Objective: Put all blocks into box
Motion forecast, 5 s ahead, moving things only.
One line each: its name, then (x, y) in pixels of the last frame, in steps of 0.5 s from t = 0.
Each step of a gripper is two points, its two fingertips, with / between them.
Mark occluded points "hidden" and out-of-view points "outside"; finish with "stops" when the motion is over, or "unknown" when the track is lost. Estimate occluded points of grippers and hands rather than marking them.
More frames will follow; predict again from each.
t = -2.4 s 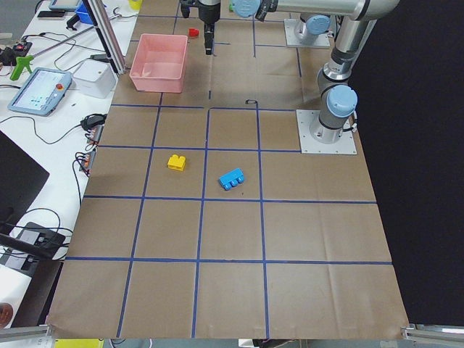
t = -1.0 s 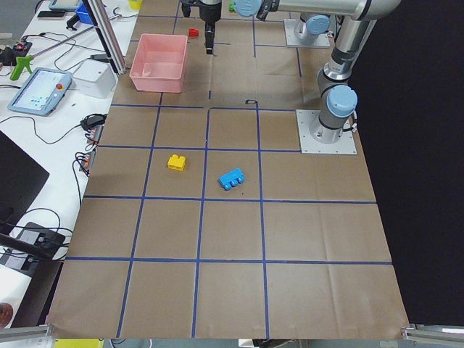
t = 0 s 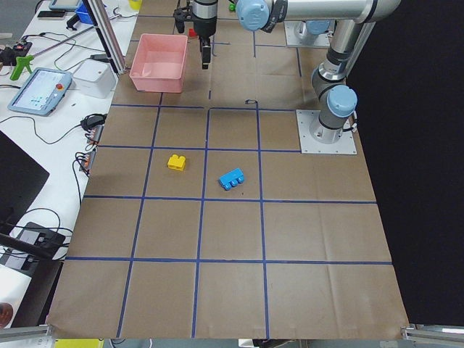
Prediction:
robot's left gripper: (205, 68)/(203, 53) (208, 114)/(201, 95) (217, 140)/(206, 121) (228, 154)/(216, 136) (235, 165)/(223, 149) (240, 174)/(228, 158) (235, 182)/(224, 166) (232, 185)/(222, 168) (234, 187)/(224, 171) (234, 188)/(225, 173) (232, 187)/(226, 176)
robot's right gripper: outside outside outside outside outside (232, 6)/outside (233, 8)/(234, 1) (233, 9)/(234, 3) (234, 10)/(234, 5) (234, 4)/outside outside

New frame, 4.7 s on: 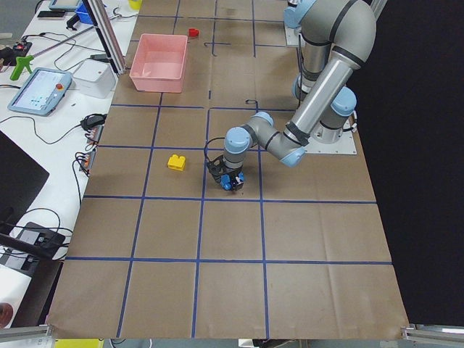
blue block: (231, 179) (226, 178) (220, 178) (204, 161) (185, 134) (181, 106) (178, 79) (174, 59) (168, 58) (163, 58) (162, 62)
green block: hidden hidden (197, 1) (178, 24) (161, 42) (160, 53) (158, 63) (157, 70) stops
robot's left gripper: (234, 188)/(226, 174) (232, 187)/(225, 176) (222, 185)/(216, 174) (204, 173)/(199, 160) (183, 143)/(181, 130) (172, 96)/(174, 85) (173, 73)/(177, 63) (166, 63)/(170, 54) (154, 56)/(159, 48) (156, 61)/(160, 54) (156, 62)/(160, 55)
robot's right gripper: outside outside (196, 1)/outside (175, 31)/(176, 28) (160, 45)/(161, 43) (160, 42)/(161, 38) (171, 22)/(170, 15) (181, 20)/(180, 11) (188, 28)/(187, 19) (194, 37)/(194, 28) (195, 38)/(194, 31)

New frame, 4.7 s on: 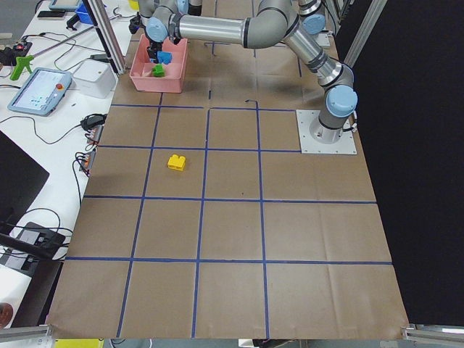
blue block: (160, 57) (163, 65) (166, 73) (167, 78) hidden hidden hidden hidden (167, 78) stops
red block: hidden hidden hidden (185, 15) hidden hidden hidden hidden (171, 59) stops
robot's left gripper: (157, 63)/(161, 56) (155, 60)/(160, 52) (155, 47)/(162, 35) (163, 44)/(168, 31) (169, 77)/(170, 62) (170, 121)/(173, 103) (171, 151)/(177, 133) (169, 162)/(176, 145) (168, 164)/(176, 147) (172, 166)/(180, 150) (174, 168)/(181, 152)
robot's right gripper: (195, 38)/(194, 29) (195, 37)/(194, 33) (192, 30)/(191, 27) (183, 14)/(183, 11) (181, 19)/(181, 17) (169, 42)/(171, 40) (167, 45)/(169, 40) (167, 41)/(169, 35) (179, 25)/(179, 17) outside (236, 0)/outside

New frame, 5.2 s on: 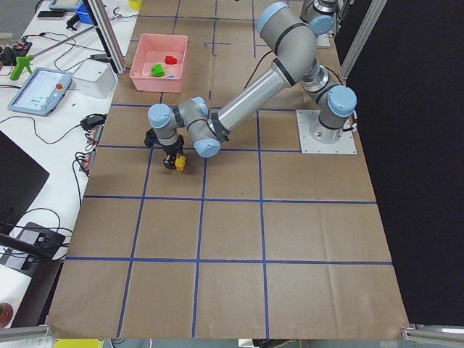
yellow block: (176, 162) (174, 160) (169, 148) (159, 114) (150, 81) (148, 78) (147, 76) stops
robot's left gripper: (175, 168)/(181, 154) (173, 166)/(178, 155) (166, 160)/(172, 149) (151, 132)/(158, 122) (147, 88)/(151, 77) (153, 55)/(154, 45) (154, 64)/(155, 55) (151, 65)/(153, 52) (153, 49)/(156, 36) (177, 44)/(179, 30) (206, 50)/(208, 36)

